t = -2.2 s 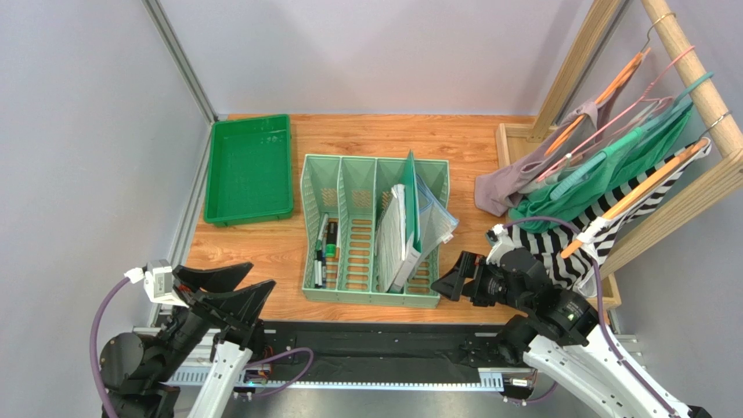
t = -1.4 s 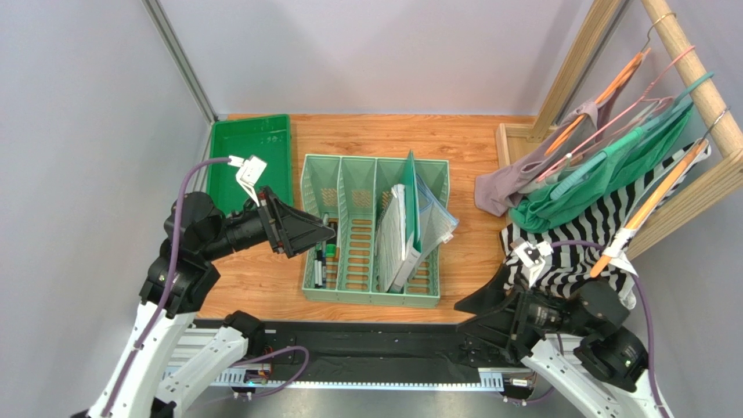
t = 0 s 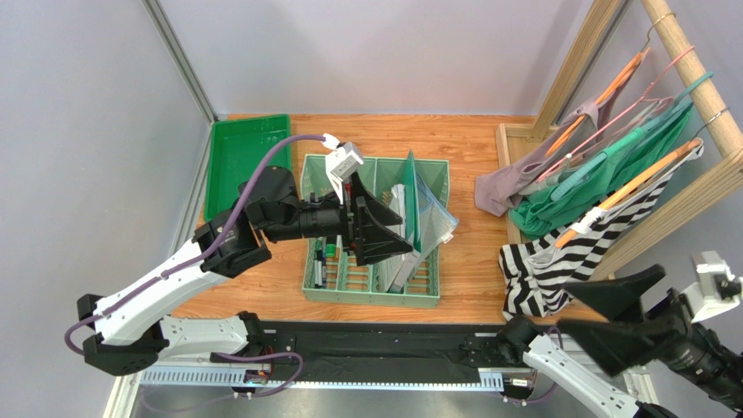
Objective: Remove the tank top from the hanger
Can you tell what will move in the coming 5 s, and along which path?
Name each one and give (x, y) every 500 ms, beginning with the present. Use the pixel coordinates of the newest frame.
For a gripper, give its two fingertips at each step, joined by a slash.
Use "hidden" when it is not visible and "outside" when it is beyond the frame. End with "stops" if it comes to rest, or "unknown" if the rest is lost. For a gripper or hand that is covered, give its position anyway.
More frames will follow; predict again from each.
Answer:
black and white striped tank top: (575, 243) (577, 240) (577, 241) (577, 242) (581, 238) (586, 235) (580, 231) (538, 241) (463, 268) (430, 275) (424, 278)
orange hanger with metal hook: (630, 192) (630, 189) (631, 190) (632, 190) (634, 184) (636, 176) (625, 174) (572, 187) (486, 213) (455, 205) (455, 202)
robot's left gripper: (403, 220)/(413, 246) (474, 211)/(490, 250) (551, 194)/(572, 238) (585, 193)/(608, 237) (605, 209)/(612, 219) (600, 199)/(604, 204) (590, 194)/(594, 199) (516, 215)/(519, 220) (421, 236)/(423, 241) (390, 233)/(392, 237) (396, 227)/(399, 231)
robot's right gripper: (558, 313)/(560, 283) (622, 230)/(641, 237) (635, 186)/(659, 207) (659, 194)/(679, 217) (692, 211)/(705, 231) (693, 211)/(708, 231) (683, 211)/(700, 230) (611, 223)/(636, 227) (556, 240)/(583, 230) (495, 194)/(517, 182) (471, 169)/(494, 166)

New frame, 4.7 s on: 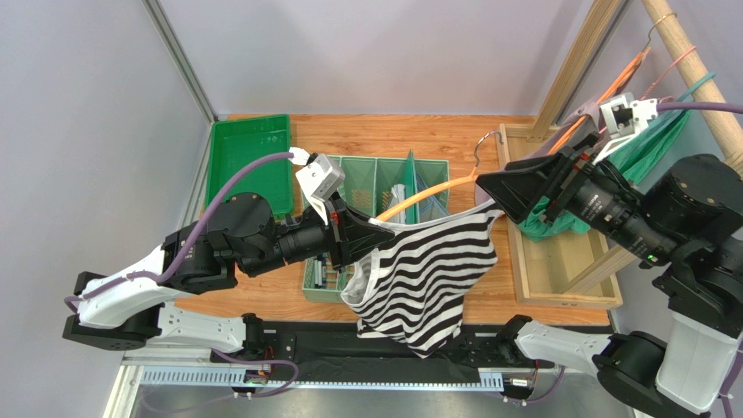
black and white striped tank top: (423, 278) (426, 278) (431, 280) (431, 279) (430, 278) (431, 279) (431, 281) (430, 282) (436, 278) (429, 279) (415, 292)
orange hanger with metal hook: (450, 201) (458, 203) (472, 212) (468, 215) (464, 217) (466, 221) (466, 223) (467, 226) (484, 226) (485, 210) (440, 207)
robot's left gripper: (391, 229)/(394, 233) (405, 231)/(408, 235) (414, 235)/(417, 240) (391, 227)/(400, 246) (333, 235)/(339, 259) (386, 244)/(395, 262) (382, 241)/(388, 253) (382, 238)/(382, 238) (360, 227)/(360, 227) (349, 228)/(349, 228) (404, 233)/(404, 233)
robot's right gripper: (478, 170)/(502, 163) (473, 167)/(492, 165) (479, 174)/(486, 173) (490, 175)/(490, 175) (498, 176)/(498, 176) (500, 182)/(500, 182) (501, 184)/(501, 184) (503, 189)/(503, 189) (520, 189)/(520, 189) (536, 186)/(536, 186) (479, 172)/(479, 172)

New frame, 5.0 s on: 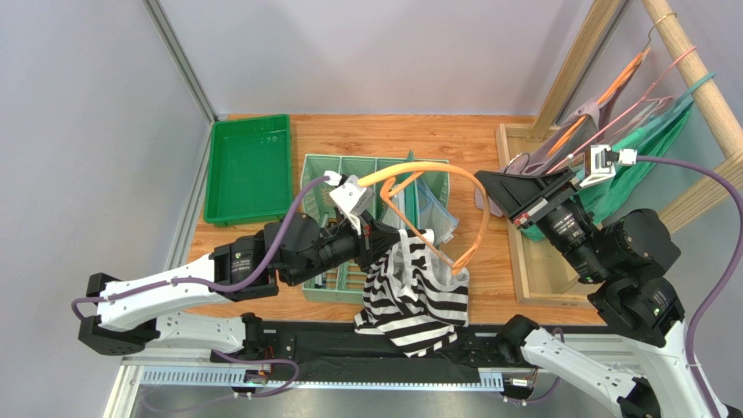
black and white striped tank top: (413, 294) (414, 310) (420, 317) (419, 315) (418, 314) (418, 315) (420, 317) (441, 320) (484, 321) (480, 238) (353, 111)
orange hanger with metal hook: (435, 207) (502, 224) (486, 230) (489, 232) (487, 235) (484, 238) (487, 240) (520, 249) (598, 267) (627, 312) (590, 277)
robot's left gripper: (403, 232)/(403, 232) (417, 288)/(417, 288) (422, 311)/(423, 311) (414, 313)/(424, 321) (407, 324)/(436, 348) (410, 325)/(437, 342) (421, 332)/(421, 332) (434, 338)/(434, 338) (474, 328)/(474, 328) (486, 233)/(486, 233) (340, 77)/(340, 77)
robot's right gripper: (479, 172)/(479, 172) (554, 190)/(554, 190) (536, 197)/(536, 197) (538, 199)/(538, 199) (535, 202)/(535, 202) (533, 205)/(533, 205) (535, 207)/(535, 207) (557, 208)/(557, 208) (635, 222)/(635, 222) (659, 234)/(659, 234) (646, 228)/(646, 228)

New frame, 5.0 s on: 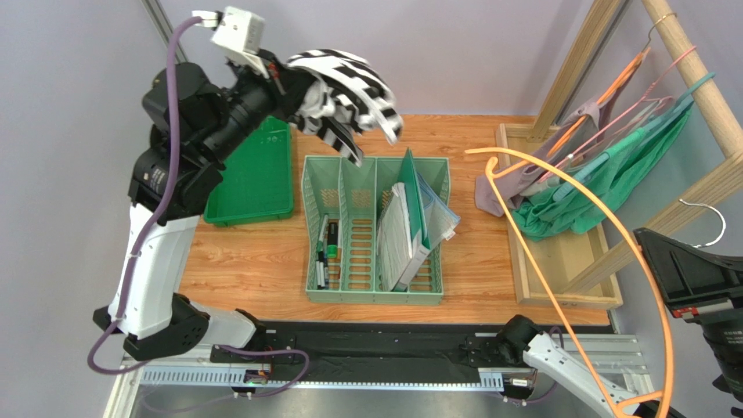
black and white striped tank top: (340, 99) (259, 107) (249, 132) (248, 152) (248, 167) stops
orange hanger with metal hook: (586, 273) (556, 266) (548, 263) (537, 258) (512, 250) (496, 224) (488, 186) (486, 171) (482, 167) (451, 156) (438, 154)
robot's left gripper: (315, 71)/(315, 71) (240, 74)/(240, 74) (238, 111)/(238, 111) (238, 137)/(238, 137) (228, 144)/(254, 126) (279, 154)/(298, 166) (413, 198)/(433, 237) (452, 188)/(487, 228) (466, 201)/(469, 204) (430, 190)/(434, 193) (406, 190)/(409, 193)
robot's right gripper: (639, 225)/(639, 225) (571, 198)/(571, 198) (577, 199)/(577, 199) (569, 195)/(569, 195) (536, 187)/(536, 187) (511, 162)/(511, 162) (511, 121)/(511, 121) (508, 123)/(508, 123) (517, 133)/(517, 133) (501, 150)/(520, 161) (421, 167)/(429, 175)

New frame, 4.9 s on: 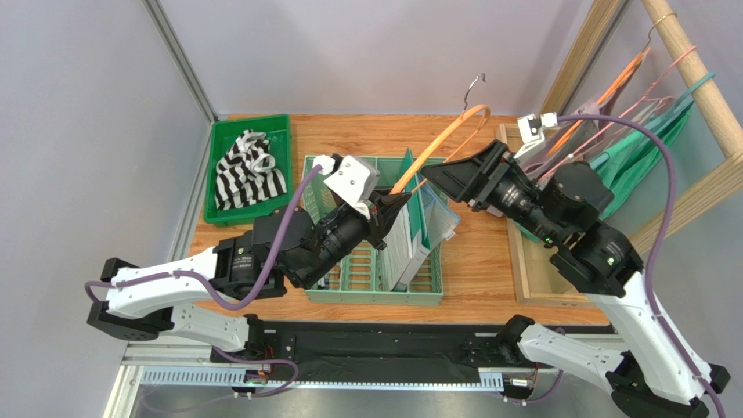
orange hanger with metal hook: (438, 154) (436, 151) (433, 146) (449, 123) (484, 87) (519, 55) (537, 32) (537, 24) (503, 33) (505, 32) (479, 14)
robot's left gripper: (406, 190)/(410, 192) (398, 186)/(401, 189) (398, 190)/(401, 192) (379, 184)/(405, 199) (309, 184)/(335, 200) (314, 217)/(335, 234) (314, 235)/(331, 253) (317, 238)/(334, 256) (329, 245)/(347, 262) (328, 251)/(344, 267) (326, 254)/(341, 270)
robot's right gripper: (424, 167)/(433, 174) (411, 170)/(415, 177) (395, 170)/(398, 175) (385, 161)/(385, 161) (423, 88)/(423, 88) (467, 37)/(467, 37) outside outside (461, 2)/(461, 2) (463, 9)/(463, 9) outside

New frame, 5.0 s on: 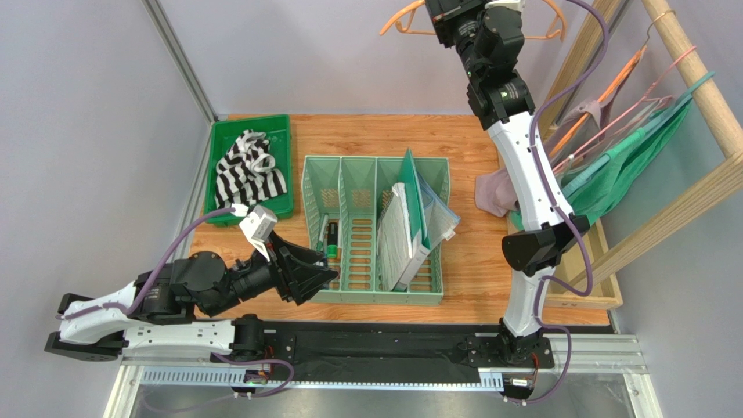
orange hanger with metal hook: (476, 13) (516, 20) (547, 16) (554, 16) (536, 22) (514, 33) (483, 37) (476, 72) (472, 74) (465, 77) (460, 81)
robot's left gripper: (326, 254)/(341, 271) (335, 258)/(352, 274) (337, 260)/(354, 276) (341, 261)/(358, 277) (371, 221)/(394, 246) (375, 102)/(405, 123) (391, 76)/(423, 95) (378, 90)/(410, 107) (400, 107)/(426, 120) (413, 120)/(419, 122) (406, 125)/(406, 126)
robot's right gripper: outside outside outside outside outside (472, 18)/(472, 18) (440, 31)/(440, 31) (439, 69)/(439, 69) (433, 73)/(433, 73) (427, 76)/(427, 76) (408, 89)/(413, 106)

